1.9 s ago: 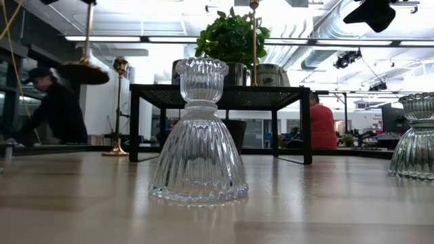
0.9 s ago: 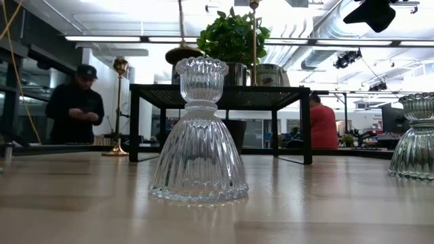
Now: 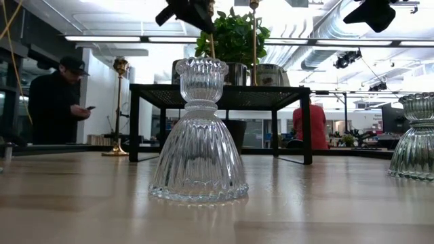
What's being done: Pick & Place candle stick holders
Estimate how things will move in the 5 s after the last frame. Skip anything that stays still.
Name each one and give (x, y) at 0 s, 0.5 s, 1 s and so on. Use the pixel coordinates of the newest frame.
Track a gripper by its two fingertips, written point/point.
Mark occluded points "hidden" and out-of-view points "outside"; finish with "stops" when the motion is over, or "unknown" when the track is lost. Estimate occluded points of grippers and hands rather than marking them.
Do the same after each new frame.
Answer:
robot's left gripper: (211, 32)/(211, 32) (209, 40)/(210, 40) (209, 41)/(209, 41) (209, 41)/(210, 40) (210, 41)/(212, 40) (207, 42)/(216, 37) (204, 41)/(214, 37) (179, 34)/(189, 30) (131, 55)/(143, 51) (113, 78)/(125, 75) (110, 86)/(122, 85)

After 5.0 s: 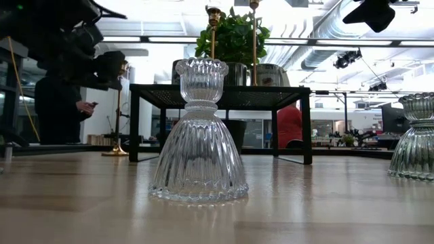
brass candlestick holder: (118, 108) (118, 108) (118, 108) (118, 108) (118, 108) (118, 108) (118, 108) (118, 108) (118, 108) (118, 105) (115, 86)
robot's left gripper: (110, 86)/(122, 85) (106, 87)/(119, 86) (103, 88)/(116, 88) (102, 89)/(116, 91) (107, 94)/(120, 95) (114, 96)/(127, 98) (113, 97)/(127, 98) (120, 96)/(130, 96) (124, 97)/(124, 97) (124, 94)/(125, 94) (124, 75)/(125, 75)

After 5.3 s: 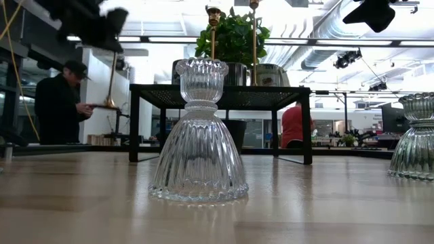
brass candlestick holder: (111, 65) (121, 37) (142, 39) (163, 42) (170, 44) stops
robot's left gripper: (122, 48)/(122, 47) (133, 8)/(134, 8) (168, 12)/(168, 11) (176, 25)/(176, 25) (178, 33)/(178, 33) (178, 34)/(178, 34) (179, 33)/(180, 33) (181, 36)/(182, 36) (181, 36)/(183, 36) (178, 37)/(186, 35) (171, 29)/(185, 26)

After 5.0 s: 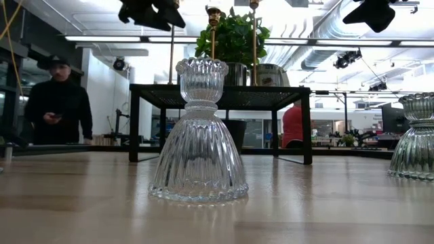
robot's left gripper: (171, 29)/(185, 26) (161, 21)/(174, 18) (117, 34)/(116, 25) (86, 35)/(76, 19) (57, 48)/(39, 29) (22, 66)/outside outside outside outside outside outside

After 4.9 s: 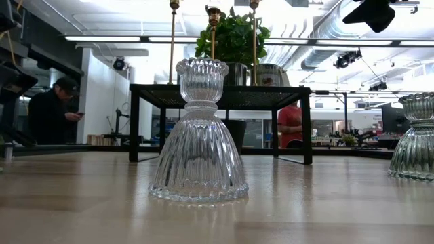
green ribbed glass candle holder: (1, 169) (1, 169) (23, 99) (97, 66) (159, 41) (175, 52) (173, 59) (173, 63) (173, 64) (175, 64) (176, 65)
robot's left gripper: outside outside (48, 91)/(31, 84) (134, 45)/(134, 35) (165, 39)/(171, 32) (181, 49)/(189, 44) (175, 60)/(184, 57) (175, 68)/(184, 65) (175, 68)/(184, 65) (178, 69)/(187, 67) (177, 70)/(187, 67)

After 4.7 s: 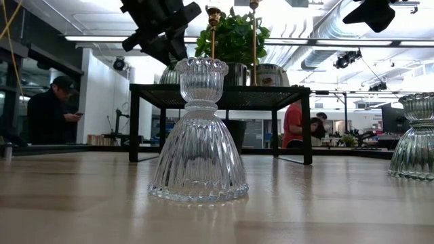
robot's left gripper: (178, 69)/(187, 67) (176, 70)/(187, 67) (179, 67)/(193, 64) (178, 64)/(192, 60) (180, 47)/(194, 42) (175, 19)/(187, 11) (144, 34)/(146, 24) (133, 56)/(117, 36) (134, 99)/(107, 84) (169, 108)/(161, 102) (188, 108)/(187, 100)

